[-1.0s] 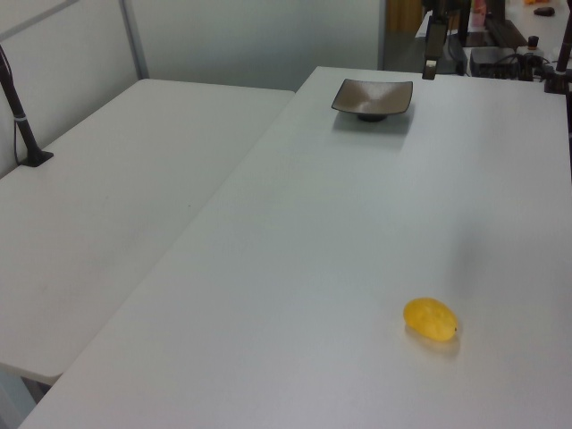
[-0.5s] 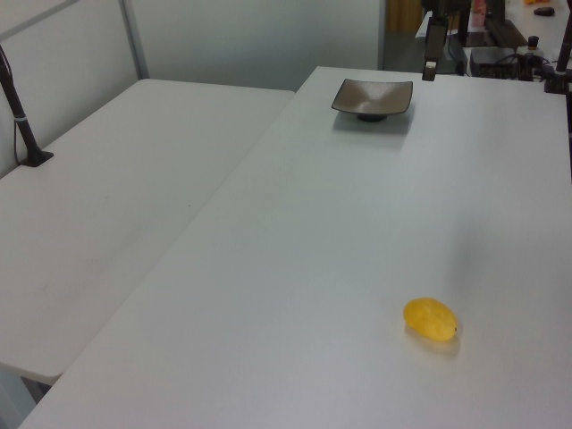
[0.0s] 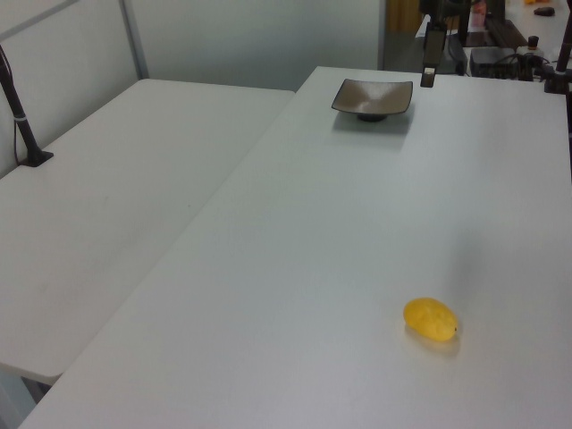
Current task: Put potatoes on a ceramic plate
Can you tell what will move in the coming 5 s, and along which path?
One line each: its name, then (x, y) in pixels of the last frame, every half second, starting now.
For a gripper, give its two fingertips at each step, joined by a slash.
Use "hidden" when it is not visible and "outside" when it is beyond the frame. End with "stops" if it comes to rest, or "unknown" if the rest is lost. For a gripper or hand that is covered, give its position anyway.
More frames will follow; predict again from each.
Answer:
yellow potato: (430, 319) (430, 319) (430, 319) (430, 319) (430, 319) (430, 319) (430, 319) (431, 319) (433, 316) (432, 305) (431, 231)
gripper: (429, 71)/(426, 86) (437, 89)/(428, 105) (450, 126)/(443, 148) (446, 194)/(439, 222) (431, 250)/(424, 283) (433, 279)/(418, 312) (444, 287)/(428, 322) (446, 298)/(430, 334) (439, 306)/(427, 337) (435, 302)/(427, 326) (436, 227)/(426, 249)

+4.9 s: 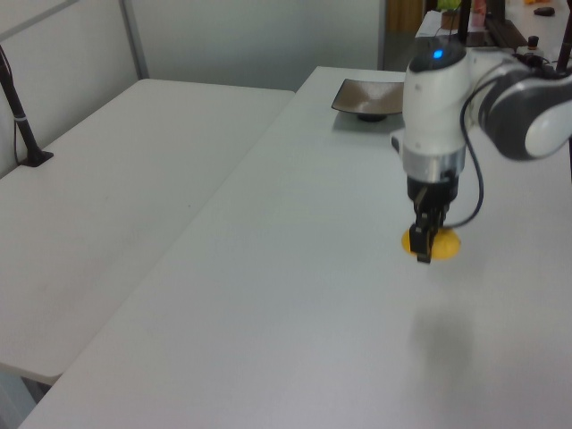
yellow potato: (431, 242) (436, 152) (431, 106) (418, 77) (400, 64) (385, 58) (376, 77) (375, 91) (380, 92) (372, 100) (368, 98)
gripper: (435, 239)/(425, 261) (439, 153)/(430, 169) (431, 110)/(426, 123) (417, 80)/(414, 91) (399, 66)/(392, 78) (385, 57)/(376, 70) (377, 75)/(367, 87) (378, 80)/(366, 95) (378, 64)/(363, 83) (412, 29)/(400, 45) (450, 20)/(440, 33)

